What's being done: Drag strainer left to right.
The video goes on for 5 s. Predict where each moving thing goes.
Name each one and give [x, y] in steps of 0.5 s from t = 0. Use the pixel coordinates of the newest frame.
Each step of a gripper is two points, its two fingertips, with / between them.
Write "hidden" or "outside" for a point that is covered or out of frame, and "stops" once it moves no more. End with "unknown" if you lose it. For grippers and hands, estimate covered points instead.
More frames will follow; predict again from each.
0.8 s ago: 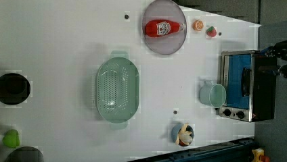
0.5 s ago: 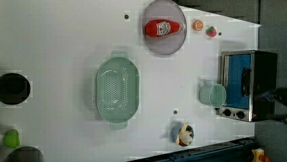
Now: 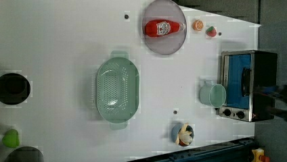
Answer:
green oval strainer: [117, 90] [117, 90] [117, 90] [118, 90] [121, 90] [130, 91] [143, 89] [161, 86] [178, 86] [185, 86] [190, 86]
black robot gripper: [254, 90]/[266, 109] [183, 95]/[195, 116] [127, 95]/[136, 118] [124, 84]/[129, 107] [127, 80]/[131, 102] [134, 81]/[136, 101] [147, 80]/[149, 100] [163, 77]/[164, 97] [179, 78]/[179, 96] [187, 78]/[188, 96] [194, 78]/[197, 96]

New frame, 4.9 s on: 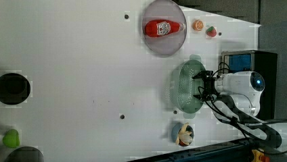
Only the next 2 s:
black robot gripper: [192, 78]/[193, 96] [202, 80]/[208, 97] [226, 80]/[234, 99] [254, 87]/[263, 107] [258, 95]/[269, 115]

